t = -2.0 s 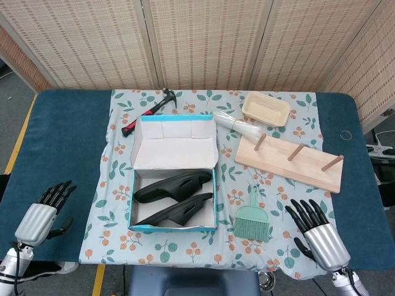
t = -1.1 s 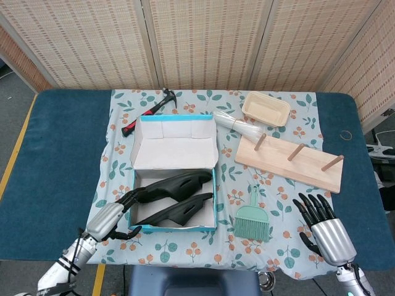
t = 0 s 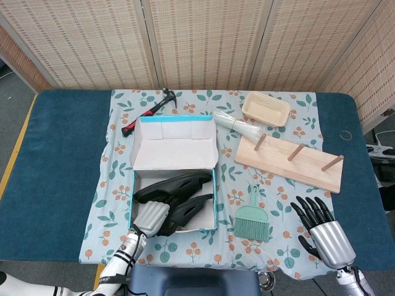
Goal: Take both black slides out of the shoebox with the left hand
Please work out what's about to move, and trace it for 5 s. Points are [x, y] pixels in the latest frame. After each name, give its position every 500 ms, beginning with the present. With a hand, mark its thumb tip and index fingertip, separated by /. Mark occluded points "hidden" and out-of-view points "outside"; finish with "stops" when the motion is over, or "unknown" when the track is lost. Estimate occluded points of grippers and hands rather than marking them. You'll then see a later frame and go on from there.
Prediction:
black slide sandal: [177, 213] [177, 214] [178, 214] [174, 199] [153, 179] [94, 151] [80, 165] [102, 184] [93, 181] [86, 183] [86, 183]
left robot hand: [175, 227]/[176, 201] [168, 226]/[173, 204] [165, 224]/[170, 203] [157, 213]/[160, 188] [135, 195]/[140, 168] [83, 170]/[82, 142] [72, 178]/[69, 152] [94, 191]/[95, 157] [79, 184]/[83, 149] [77, 184]/[77, 162] [113, 195]/[118, 164]

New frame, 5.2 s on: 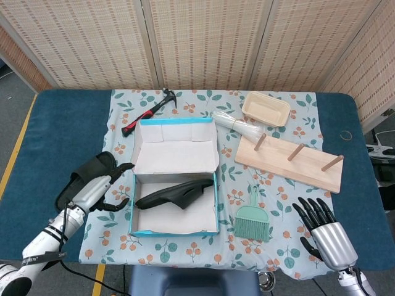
black slide sandal: [175, 194] [175, 194] [175, 195] [174, 197] [173, 200] [172, 194] [177, 202] [180, 201] [162, 186] [116, 182] [89, 195]
left robot hand: [128, 199]/[134, 165] [153, 207]/[161, 176] [157, 208]/[164, 183] [155, 209]/[161, 190] [149, 208]/[156, 186] [145, 204]/[153, 182] [151, 212]/[159, 191] [154, 211]/[161, 189] [135, 197]/[140, 175] [92, 195]/[96, 172] [67, 206]/[72, 184]
right robot hand: [301, 237]/[293, 203] [302, 237]/[293, 204] [302, 238]/[293, 204] [301, 238]/[293, 204] [301, 238]/[292, 204] [300, 238]/[291, 205] [263, 244]/[247, 216] [232, 248]/[211, 225] [241, 241]/[224, 216] [269, 240]/[259, 212] [283, 241]/[275, 213]

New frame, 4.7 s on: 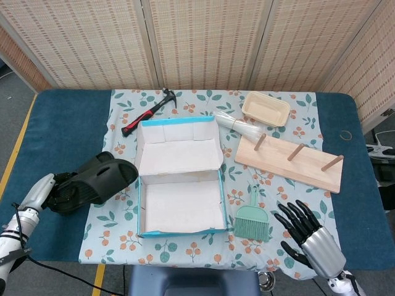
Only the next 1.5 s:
black slide sandal: [93, 186] [86, 201] [87, 224] [97, 218]
left robot hand: [71, 198]/[75, 175] [65, 211]/[69, 190] [66, 224]/[75, 204] [67, 218]/[77, 182]

